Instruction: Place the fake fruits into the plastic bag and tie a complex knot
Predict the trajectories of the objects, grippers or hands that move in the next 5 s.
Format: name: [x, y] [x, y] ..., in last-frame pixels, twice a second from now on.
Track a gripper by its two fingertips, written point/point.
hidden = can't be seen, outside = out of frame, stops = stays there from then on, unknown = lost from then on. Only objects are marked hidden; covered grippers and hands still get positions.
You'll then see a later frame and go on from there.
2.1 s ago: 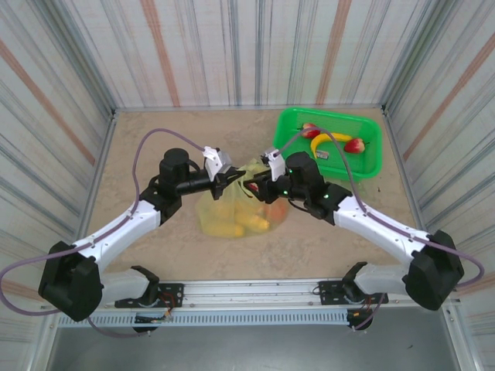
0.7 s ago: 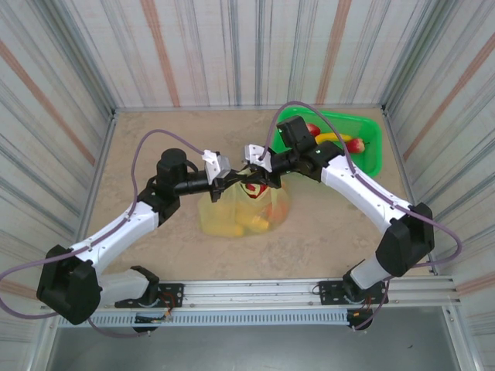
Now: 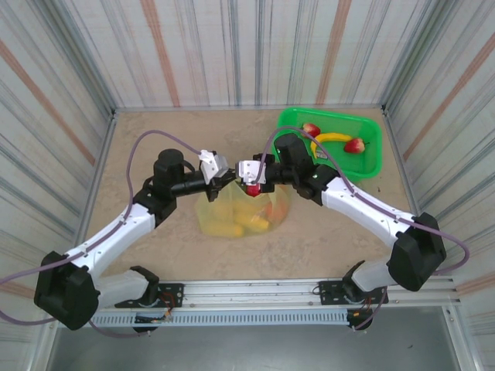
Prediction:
yellow plastic bag of fruit: [243, 205] [241, 206] [240, 201] [238, 196] [233, 199] [236, 200] [241, 205] [242, 210] [241, 212] stops
robot's left gripper: [241, 174]/[241, 175] [237, 172]/[245, 191] [225, 172]/[235, 197] [221, 177]/[230, 201] [201, 156]/[213, 160] [195, 186]/[202, 185] [227, 207]/[233, 208] [235, 208]/[241, 211] [198, 191]/[208, 199] [213, 172]/[219, 176] [220, 190]/[223, 193]
robot's right gripper: [239, 173]/[239, 173] [238, 163]/[238, 163] [240, 160]/[240, 160] [236, 159]/[236, 158] [229, 167]/[229, 167] [231, 165]/[231, 165] [234, 175]/[234, 175] [235, 175]/[235, 175] [235, 177]/[235, 177] [238, 177]/[238, 177] [226, 180]/[226, 180]

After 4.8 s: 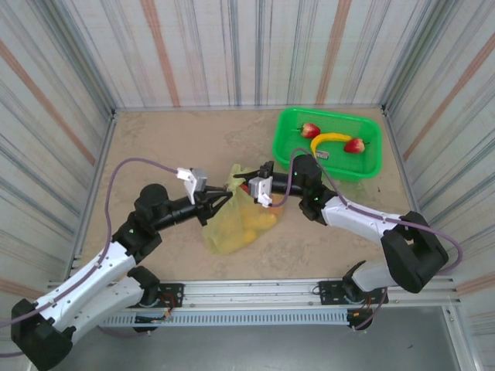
robot's left gripper: [228, 190]/[231, 194] [190, 174]/[195, 177] [206, 172]/[213, 174] [218, 172]/[226, 178] [221, 164]/[229, 173] [227, 166]/[229, 168] [225, 163]/[226, 164] [223, 164]/[223, 164] [220, 162]/[225, 167] [206, 159]/[209, 160] [215, 160]/[220, 153]
robot's right gripper: [234, 177]/[234, 177] [224, 173]/[224, 173] [224, 171]/[224, 171] [225, 171]/[225, 170] [224, 171]/[224, 171] [224, 170]/[224, 170] [224, 169]/[224, 169] [226, 170]/[226, 168] [227, 167]/[227, 167] stops

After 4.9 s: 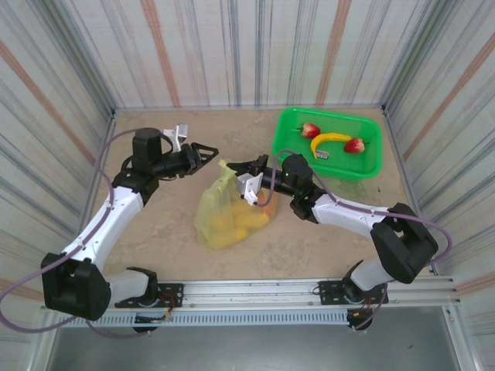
robot's left gripper: [211, 157]/[217, 152] [221, 166]/[225, 156] [228, 165]/[229, 162] [229, 161]/[229, 161] [224, 162]/[224, 162] [223, 165]/[224, 164] [222, 165]/[222, 165] [222, 164]/[222, 164] [222, 164]/[222, 164] [220, 163]/[220, 163] [210, 160]/[210, 160]
robot's right gripper: [228, 165]/[228, 165] [228, 166]/[228, 166] [228, 166]/[228, 166] [228, 167]/[228, 165] [237, 173]/[238, 166] [243, 189]/[247, 181] [225, 202]/[232, 190] [212, 195]/[220, 183] [215, 188]/[216, 188] [221, 188]/[222, 188] [243, 198]/[244, 198]

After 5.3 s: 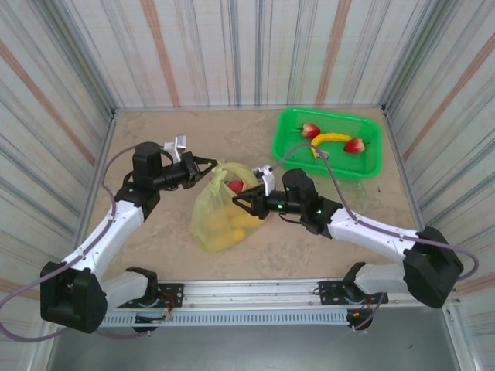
yellow plastic bag of fruit: [227, 209] [228, 209] [228, 207] [228, 207] [229, 209] [230, 208] [231, 206] [231, 203] [241, 201] [251, 204] [250, 204]
robot's left gripper: [216, 163]/[216, 163] [216, 166]/[216, 166] [219, 169]/[219, 169] [214, 168]/[214, 168] [208, 164]/[208, 164] [208, 163]/[208, 163] [201, 162]/[201, 161] [193, 156]/[193, 156] [186, 168]/[186, 168] [187, 176]/[187, 175] [188, 179]/[189, 178]
robot's right gripper: [234, 200]/[238, 196] [216, 192]/[220, 190] [207, 183]/[211, 183] [210, 184]/[210, 184] [218, 189]/[219, 189] [223, 192]/[223, 192] [240, 195]/[240, 195] [269, 185]/[269, 185] [298, 190]/[298, 190] [311, 196]/[311, 196] [308, 198]/[308, 198]

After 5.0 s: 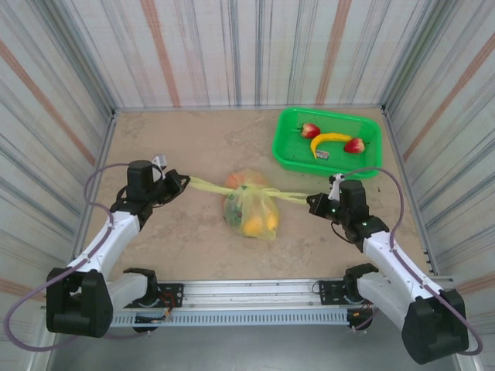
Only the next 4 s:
robot's left gripper: [188, 179]/[189, 178] [186, 185]/[205, 177] [155, 176]/[183, 174] [140, 190]/[168, 187] [152, 180]/[178, 181] [152, 171]/[178, 172] stops
robot's right gripper: [308, 198]/[308, 198] [296, 190]/[316, 190] [328, 168]/[357, 172] [333, 168]/[361, 174] [333, 181]/[359, 185] [329, 168]/[354, 171] stops

